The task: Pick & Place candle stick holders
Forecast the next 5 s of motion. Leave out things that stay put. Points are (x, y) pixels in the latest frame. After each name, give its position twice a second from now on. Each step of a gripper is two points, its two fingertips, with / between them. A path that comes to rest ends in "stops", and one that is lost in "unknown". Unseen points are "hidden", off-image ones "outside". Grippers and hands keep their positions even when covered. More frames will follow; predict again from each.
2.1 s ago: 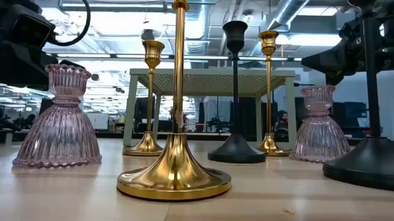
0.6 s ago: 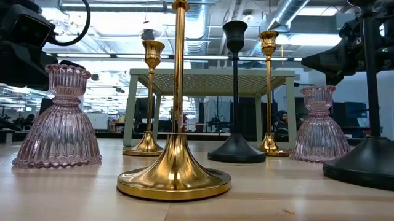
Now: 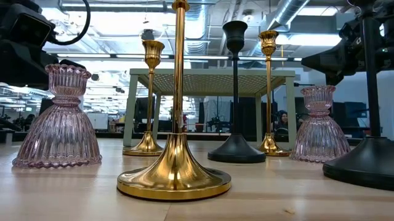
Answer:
robot's left gripper: (50, 83)/(49, 82) (59, 60)/(57, 59) (62, 46)/(61, 45) (65, 35)/(63, 35) (65, 34)/(64, 33) (73, 36)/(72, 36) stops
robot's right gripper: (300, 64)/(300, 64) (300, 62)/(300, 62) (300, 62)/(300, 62) (301, 62)/(301, 62) (302, 52)/(302, 52) (316, 33)/(316, 33) (295, 49)/(295, 49) (288, 58)/(288, 58) (274, 74)/(274, 74) (271, 71)/(268, 76) (266, 62)/(262, 69)

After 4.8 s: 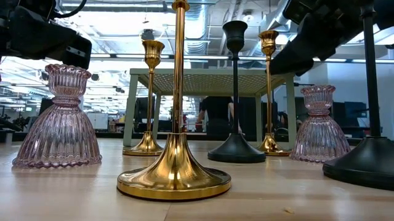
gold candlestick holder: (269, 93) (269, 94) (268, 94) (267, 91) (265, 74) (262, 50) (260, 27) (257, 11) (250, 31) (243, 51) (245, 55)
robot's right gripper: (271, 65)/(266, 72) (262, 65)/(260, 69) (262, 67)/(261, 68) (262, 66)/(261, 67) (256, 42)/(256, 43) (252, 3)/(251, 5) outside outside (244, 19)/(244, 20) (239, 41)/(240, 42) (239, 45)/(240, 46)

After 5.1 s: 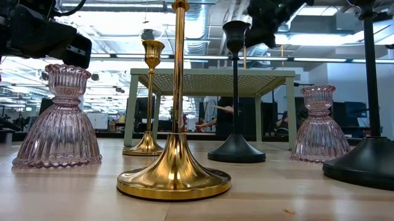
black candlestick holder: (372, 81) (372, 81) (372, 81) (372, 81) (372, 81) (372, 81) (372, 81) (372, 81) (371, 81) (387, 82) (369, 44)
robot's left gripper: (73, 33)/(72, 33) (73, 34)/(72, 33) (73, 34)/(72, 33) (73, 34)/(72, 33) (73, 33)/(72, 33) (73, 33)/(72, 33) (74, 32)/(72, 32) (74, 32)/(72, 32) (74, 32)/(72, 32) (74, 32)/(72, 32) (76, 10)/(75, 9)
robot's right gripper: (242, 47)/(243, 50) (259, 48)/(261, 54) (281, 2)/(280, 5) outside outside (357, 22)/(357, 22) (386, 39)/(386, 39) (391, 49)/(363, 66) outside/(349, 55) (372, 30)/(367, 33) outside

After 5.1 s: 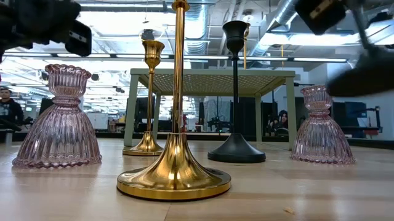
black candlestick holder: (363, 34) (272, 9) (249, 11) (226, 13) (211, 13) (208, 12) (206, 10) (206, 10) (204, 22) (199, 39) (204, 54)
robot's left gripper: (82, 13)/(81, 12) (138, 17)/(138, 17) (187, 27)/(187, 27) (196, 21)/(196, 21) (197, 24)/(197, 18) (210, 24)/(211, 18) (211, 20)/(211, 19) (210, 22)/(210, 22) (207, 31)/(207, 30) (201, 43)/(202, 43) (205, 56)/(205, 56)
robot's right gripper: outside outside (234, 3)/(234, 3) (215, 3)/(215, 3) (202, 1)/(202, 1) outside outside outside outside outside outside

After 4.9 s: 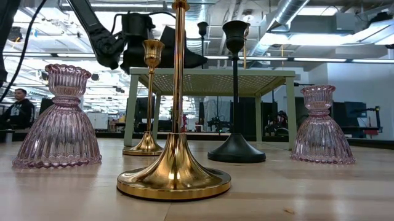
black candlestick holder: (203, 53) (212, 56) stops
robot's left gripper: (206, 59)/(206, 59) (215, 62)/(215, 62) (216, 64)/(216, 64) (214, 68)/(216, 67) (209, 64)/(211, 62) (169, 43)/(168, 40) (141, 16)/(139, 13) (136, 25)/(136, 25) (123, 25)/(123, 25) (130, 67)/(127, 65) (138, 88)/(129, 86)
robot's right gripper: outside outside outside outside outside outside outside (320, 9)/(320, 9) (318, 10)/(318, 10) (318, 10)/(318, 10) (317, 6)/(317, 6)

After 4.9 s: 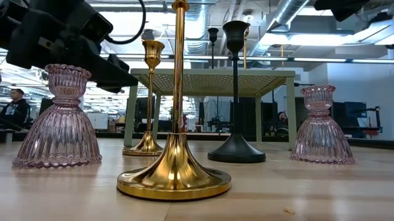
pink glass candle holder: (59, 117) (59, 117) (69, 117) (80, 117) (88, 117) (88, 117) (90, 117) (92, 117) (94, 117) (79, 116) (60, 114)
robot's left gripper: (137, 83)/(129, 80) (131, 92)/(125, 90) (130, 90)/(125, 87) (147, 105)/(144, 103) (162, 112)/(160, 110) (158, 88)/(155, 85) (149, 102)/(149, 101) (151, 105)/(151, 104) (128, 106)/(127, 105) (85, 100)/(85, 100) (134, 98)/(133, 98)
robot's right gripper: (317, 6)/(317, 6) (317, 5)/(317, 5) (317, 5)/(317, 5) (317, 6)/(317, 6) outside outside outside stops

